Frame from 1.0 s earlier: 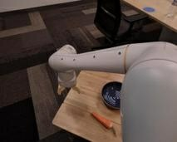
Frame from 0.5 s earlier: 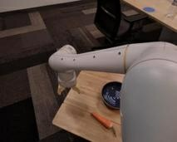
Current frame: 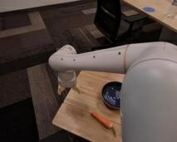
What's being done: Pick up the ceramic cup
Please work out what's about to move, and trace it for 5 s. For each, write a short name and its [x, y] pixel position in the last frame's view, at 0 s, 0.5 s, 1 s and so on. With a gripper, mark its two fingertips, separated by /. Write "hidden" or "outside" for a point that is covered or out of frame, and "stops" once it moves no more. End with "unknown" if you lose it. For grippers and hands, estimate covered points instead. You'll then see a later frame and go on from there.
robot's right gripper: [63, 93]/[80, 91] [63, 93]/[80, 91] [63, 93]/[80, 91] [63, 93]/[80, 91] [63, 93]/[80, 91] [63, 93]/[80, 91] [63, 93]/[80, 91] [63, 93]/[80, 91] [68, 89]/[85, 88] [93, 83]/[111, 83] [98, 81]/[117, 81]

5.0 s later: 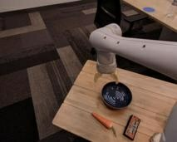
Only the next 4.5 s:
white ceramic cup: hidden hidden [174, 119] [174, 119] [174, 119] [174, 119] [174, 119] [174, 119] [173, 116] [169, 108]
robot's right gripper: [98, 81]/[117, 81] [102, 82]/[121, 82] [129, 86]/[149, 85] [133, 87]/[152, 85] [138, 89]/[158, 90] [153, 86]/[173, 89] [166, 92]/outside [162, 102]/outside [160, 107]/[175, 115] [164, 101]/[165, 102]

